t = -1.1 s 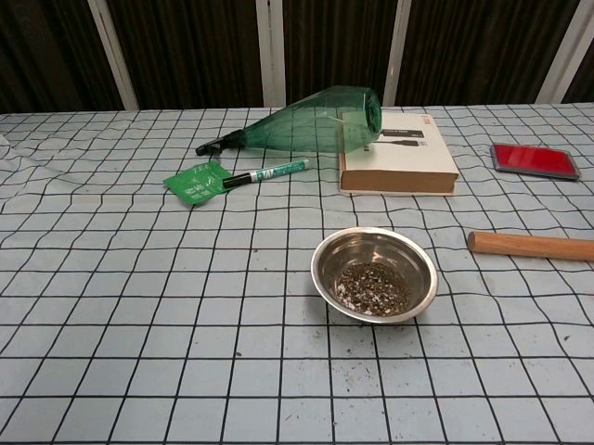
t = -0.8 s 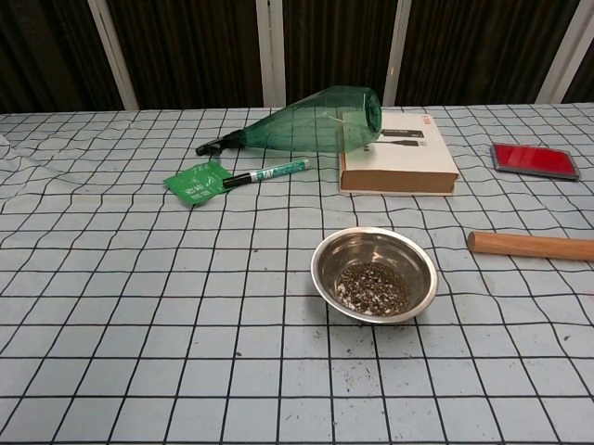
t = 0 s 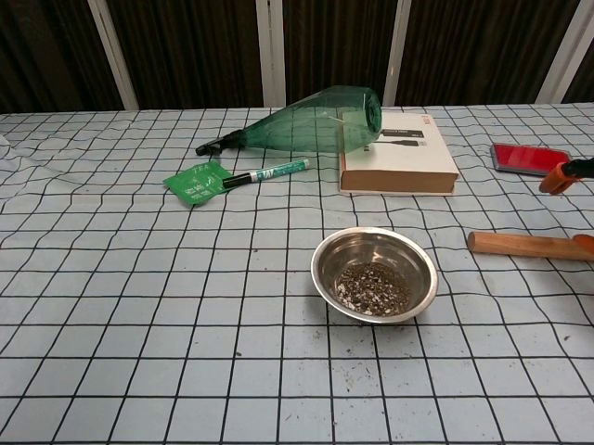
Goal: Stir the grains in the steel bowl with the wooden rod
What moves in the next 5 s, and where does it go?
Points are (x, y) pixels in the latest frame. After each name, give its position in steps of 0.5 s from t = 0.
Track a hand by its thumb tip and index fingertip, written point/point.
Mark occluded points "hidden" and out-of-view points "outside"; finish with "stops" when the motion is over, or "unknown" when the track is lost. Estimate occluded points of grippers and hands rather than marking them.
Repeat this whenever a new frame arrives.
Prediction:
wooden rod: (557, 248) (557, 248) (557, 248) (557, 247) (557, 247) (556, 248) (554, 230) (545, 198) (517, 129) (486, 96) (452, 110)
robot hand with orange fingertips: (574, 238)/(542, 189) (523, 261)/(499, 215) (508, 255)/(492, 222) (510, 255)/(496, 227) (510, 252)/(502, 234) (510, 252)/(501, 234) (509, 234)/(501, 211) (503, 181)/(497, 150) (496, 89)/(501, 47) (490, 36)/(502, 1) (465, 46)/(480, 18)

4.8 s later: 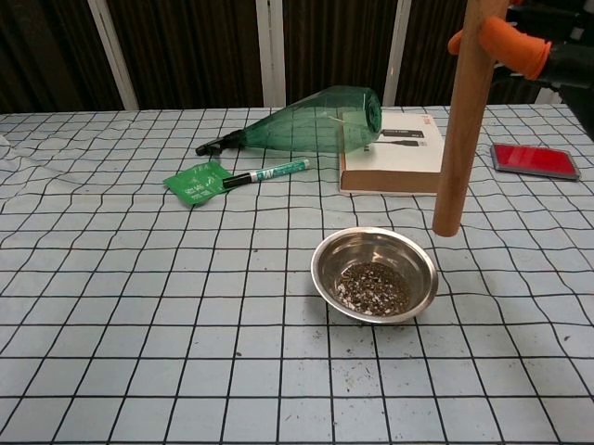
wooden rod: (469, 98) (428, 127) (405, 129) (392, 164) (388, 181) (391, 165) (396, 172) (400, 166) (456, 94) hidden hidden
robot hand with orange fingertips: (484, 25)/(497, 0) (436, 77)/(455, 45) (415, 81)/(432, 53) (398, 118)/(413, 89) (390, 136)/(407, 108) (395, 121)/(411, 90) (400, 126)/(416, 95) (403, 121)/(420, 88) (458, 48)/(474, 34) outside outside

